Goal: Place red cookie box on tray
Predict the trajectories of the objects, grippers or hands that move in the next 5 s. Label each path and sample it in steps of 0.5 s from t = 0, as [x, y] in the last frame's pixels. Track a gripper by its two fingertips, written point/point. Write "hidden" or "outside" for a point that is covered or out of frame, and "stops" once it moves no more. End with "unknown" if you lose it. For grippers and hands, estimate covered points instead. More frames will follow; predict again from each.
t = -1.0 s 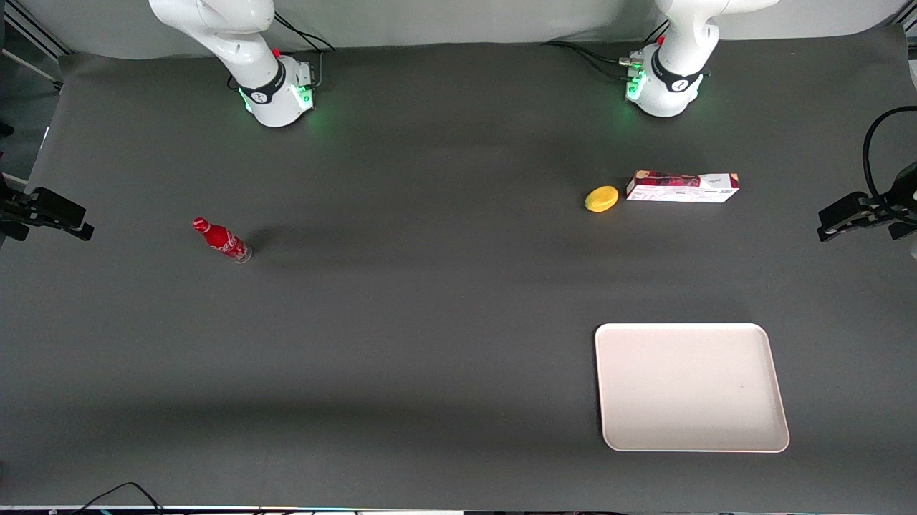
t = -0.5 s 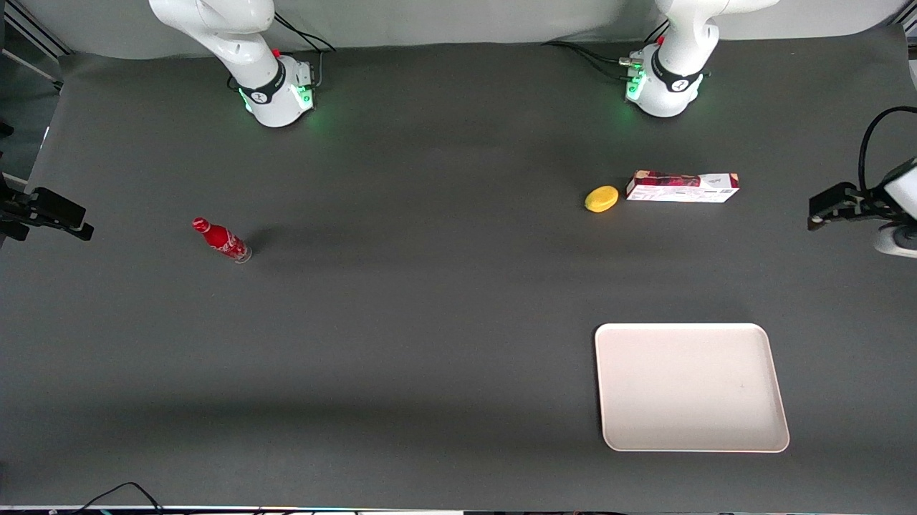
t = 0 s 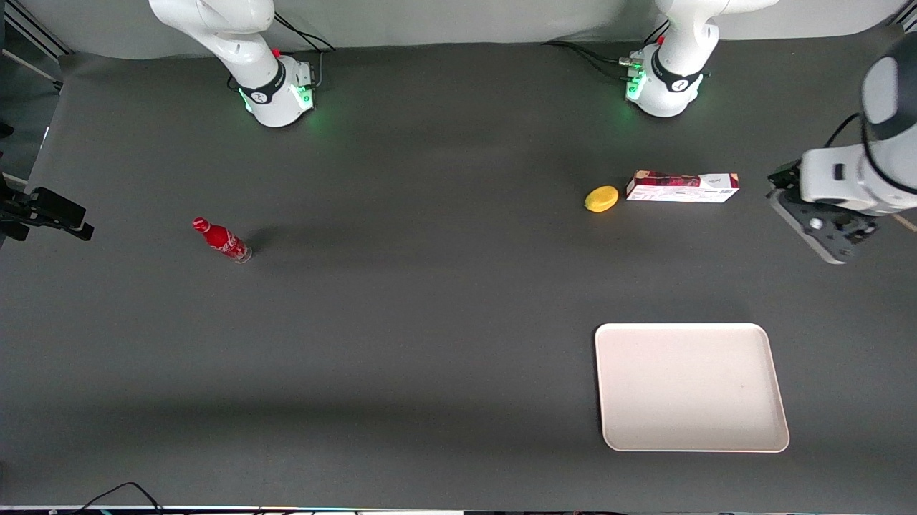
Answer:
red cookie box: [682, 187] [682, 187] [682, 187] [682, 187] [682, 187] [681, 193] [677, 194] [714, 250] [754, 309] [774, 358] [763, 379]
gripper: [772, 196]/[810, 234] [715, 180]/[732, 219] [693, 165]/[699, 203] [688, 162]/[690, 199] [684, 173]/[687, 206] [681, 188]/[683, 198] [679, 189]/[679, 192] [718, 219]/[720, 221] [762, 285]/[765, 286] [770, 359]/[772, 359] [760, 376]/[763, 376]

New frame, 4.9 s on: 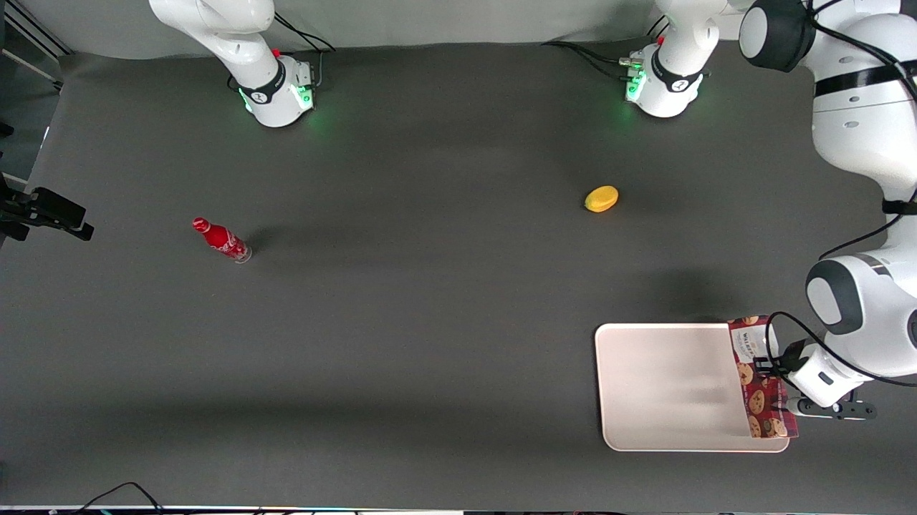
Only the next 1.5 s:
gripper: [759, 373]/[762, 373] [763, 382]/[768, 382] [771, 389]/[810, 390] [799, 342]/[848, 340]

